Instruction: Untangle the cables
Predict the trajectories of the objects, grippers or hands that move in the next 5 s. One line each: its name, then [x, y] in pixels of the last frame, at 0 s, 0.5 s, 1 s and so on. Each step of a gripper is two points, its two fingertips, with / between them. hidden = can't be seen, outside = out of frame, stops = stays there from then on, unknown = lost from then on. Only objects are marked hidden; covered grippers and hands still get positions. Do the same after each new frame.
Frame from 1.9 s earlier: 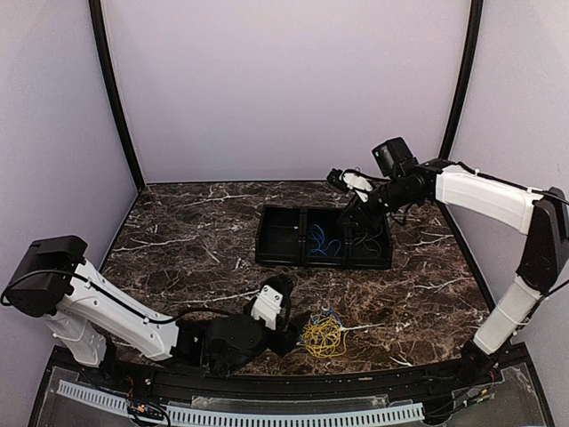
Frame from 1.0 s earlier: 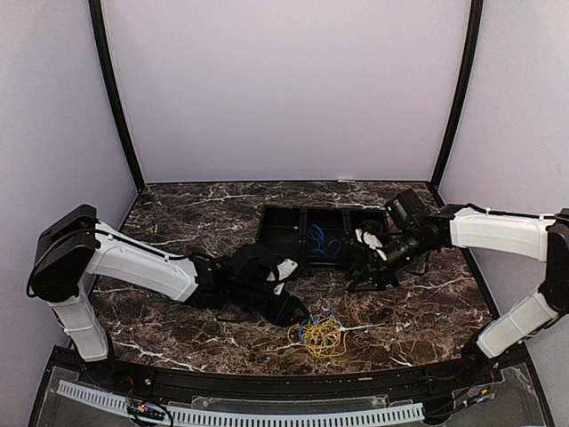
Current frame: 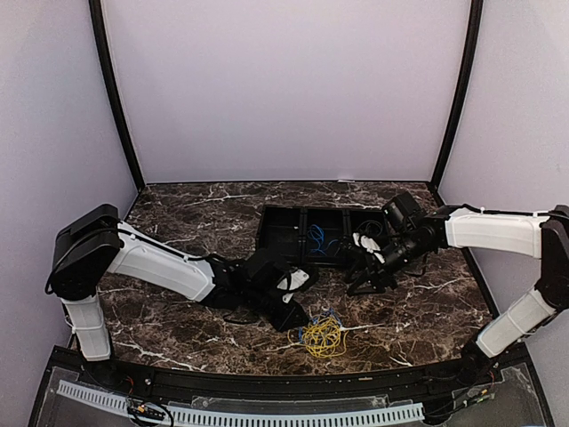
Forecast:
blue cable: [320, 324] [319, 323] [318, 320] [314, 303] [302, 267] [292, 276] [278, 269] [241, 219] [222, 192] [234, 210] [251, 221]
yellow cable: [321, 336] [321, 336] [321, 336] [318, 329] [306, 304] [293, 302] [286, 303] [272, 310] [266, 317] stops
yellow cable: [323, 336] [323, 336] [323, 336] [319, 329] [305, 304] [293, 302] [286, 304] [272, 312] [265, 320] stops
yellow cable bundle: [323, 337] [323, 337] [323, 337] [319, 330] [306, 306] [293, 303] [286, 306] [273, 314] [266, 321] stops
robot's left gripper: [305, 321]/[307, 323] [305, 317]/[308, 321] [307, 315]/[310, 318] [307, 286]/[308, 286] [288, 244]/[289, 245] [280, 265]/[281, 266] [267, 256]/[268, 256] [196, 144]/[197, 144] [180, 134]/[181, 134] [204, 162]/[204, 162] [235, 182]/[236, 183]
robot's right gripper: [348, 294]/[346, 282] [348, 296]/[346, 284] [348, 297]/[346, 285] [348, 298]/[346, 287] [342, 291]/[339, 275] [302, 291]/[300, 268] [280, 289]/[280, 284] [281, 297]/[281, 296] [290, 312]/[289, 300] [325, 264]/[326, 245] [377, 250]/[385, 230]

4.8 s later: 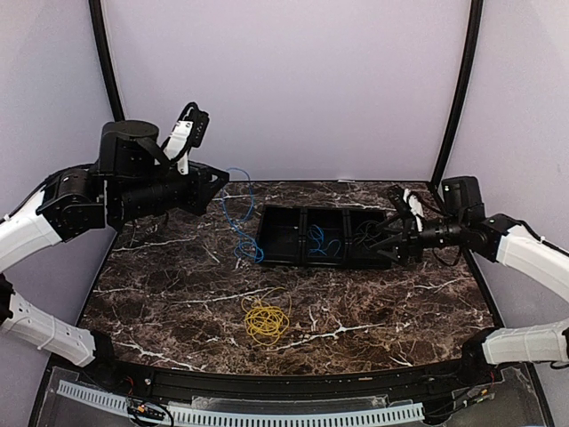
blue cable: [242, 222] [270, 219] [306, 216] [326, 209] [327, 223] [319, 220] [316, 221] [326, 233] [327, 238] stops
robot's left gripper: [227, 177]/[227, 177] [254, 179]/[254, 179] [298, 175]/[298, 175] [318, 167]/[318, 167] [314, 186]/[315, 186] [299, 183]/[300, 183] [302, 189]/[302, 189] [326, 221]/[326, 222] [319, 229]/[320, 229] [319, 232]/[329, 234] [299, 209]/[318, 214]
robot's right gripper: [371, 250]/[378, 229] [379, 245]/[388, 224] [379, 247]/[389, 227] [384, 245]/[395, 224] [386, 244]/[397, 222] [387, 243]/[398, 222] [387, 244]/[398, 223] stops

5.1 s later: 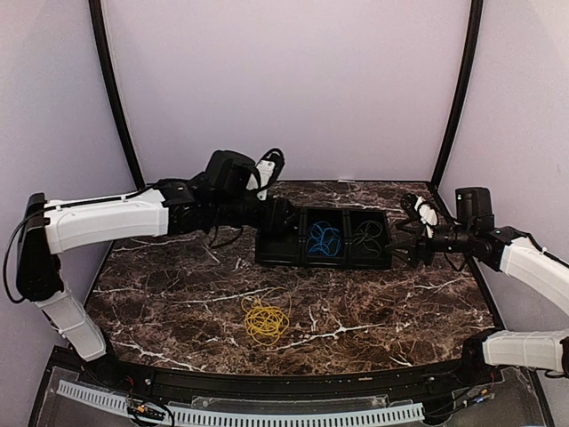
yellow cable: [266, 317] [266, 317] [267, 317] [270, 318] [270, 318] [280, 317] [301, 314] [292, 290] [277, 296] [270, 300] [254, 289]
yellow cable: [265, 320] [265, 320] [265, 321] [268, 322] [268, 322] [278, 322] [301, 322] [292, 298] [278, 302] [271, 308] [258, 303]
yellow cable bundle: [266, 321] [266, 321] [266, 321] [269, 323] [269, 323] [279, 323] [301, 324] [292, 299] [278, 303] [271, 308] [258, 305]
robot's left gripper: [279, 210]/[298, 215] [234, 269]/[248, 276] [256, 286]/[266, 293] [263, 290]/[272, 296] [266, 292]/[275, 299] [283, 303]/[283, 304] [307, 293]/[307, 293] [285, 265]/[285, 265] [263, 278]/[264, 278] [258, 279]/[258, 279] [245, 248]/[245, 248]
robot's right gripper: [387, 248]/[397, 227] [371, 258]/[376, 240] [360, 280]/[363, 261] [361, 280]/[364, 260] [362, 280]/[365, 260] [362, 280]/[365, 260] [359, 274]/[362, 254] [334, 254]/[339, 233] [296, 265]/[301, 240] [267, 291]/[274, 270] [263, 301]/[265, 297]

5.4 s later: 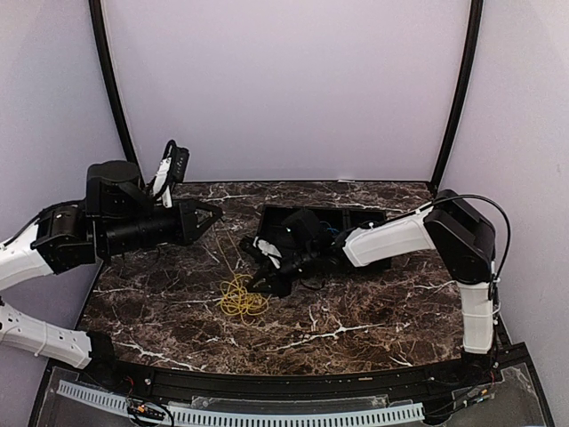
yellow cable: [234, 274] [185, 175] [219, 192] [264, 219] [261, 210] [276, 190] [267, 216] [270, 218] [279, 227] [282, 235] [280, 242]
yellow cable: [242, 298] [236, 309] [237, 314] stops
yellow cable bundle: [243, 300] [237, 310] [240, 316] stops
robot's left gripper: [219, 208]/[220, 208] [129, 75]/[129, 74] [186, 119]/[186, 119] [240, 148]/[241, 148] [252, 147]/[253, 148] [266, 121]/[267, 121] [256, 163]/[256, 163] [262, 168]/[262, 168] [281, 185]/[281, 185] [285, 210]/[286, 210] [283, 230]/[283, 230]
robot's right gripper: [251, 291]/[251, 290] [266, 314]/[268, 308] [283, 307]/[284, 295] [342, 266]/[343, 249] [382, 243]/[387, 224] [381, 247]/[387, 228] [382, 248]/[388, 229] [381, 249]/[388, 230] [381, 251]/[387, 232] stops

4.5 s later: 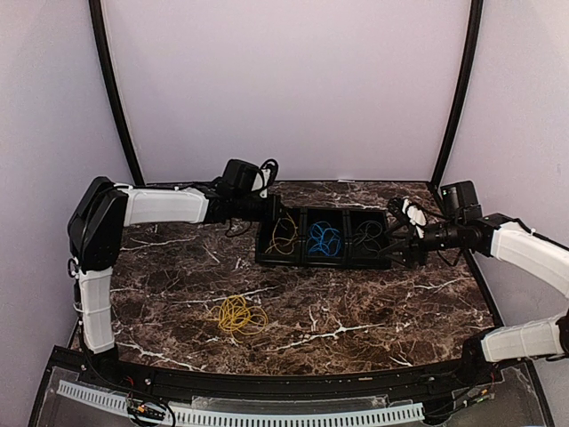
yellow cable: [237, 314] [237, 314] [237, 314] [237, 314] [237, 314] [237, 314] [238, 314] [240, 314] [307, 298] [308, 309] [300, 291]
yellow cable bundle: [240, 316] [240, 316] [240, 316] [240, 316] [240, 316] [240, 316] [240, 316] [244, 316] [307, 315] [311, 327] [312, 331]
robot's left gripper: [285, 212]/[286, 212] [283, 231]/[283, 231] [276, 223]/[286, 224] [246, 210]/[261, 214] [220, 280]/[233, 285] [207, 297]/[220, 301] [206, 310]/[214, 312] [229, 307]/[229, 307] [303, 260]/[303, 261] [303, 268]/[304, 268] [287, 240]/[287, 240]
robot's right gripper: [381, 254]/[387, 235] [380, 255]/[386, 236] [380, 255]/[386, 236] [380, 255]/[386, 236] [380, 257]/[385, 238] [379, 259]/[384, 241] [379, 261]/[384, 242] [379, 261]/[384, 243] [382, 235]/[384, 214] [326, 290]/[321, 269] [288, 316]/[287, 314]

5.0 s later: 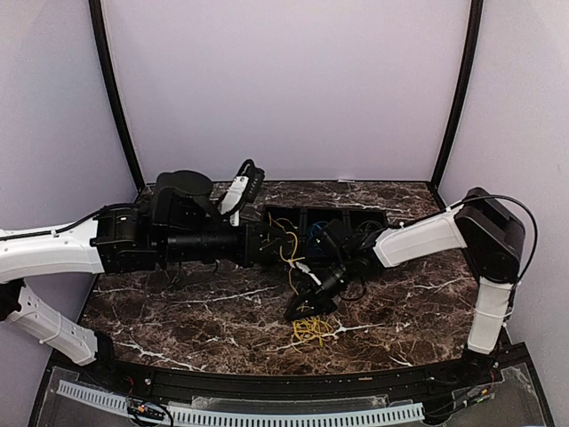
yellow cable: [299, 289] [274, 270] [239, 222] [210, 168] [100, 89] [204, 220] [222, 229] [244, 228] [249, 173] [261, 195] [274, 221]
yellow cable bundle: [312, 331] [300, 327] [301, 333] [313, 326] [323, 320] stops
robot's left gripper: [285, 238]/[286, 238] [246, 175]/[247, 175] [180, 78]/[181, 78] [124, 6]/[125, 5] [120, 6]/[120, 6] [180, 107]/[181, 107] [214, 152]/[215, 152] [244, 116]/[245, 116] [245, 50]/[246, 50] [267, 98]/[267, 98] [289, 154]/[290, 155]
robot's right gripper: [287, 319]/[287, 317] [277, 314]/[276, 311] [293, 325]/[292, 320] [320, 315]/[320, 310] [328, 301]/[328, 296] [346, 255]/[346, 243] [389, 232]/[401, 210] [391, 229]/[404, 210] [395, 226]/[410, 208] [394, 229]/[408, 211] [393, 233]/[407, 215]

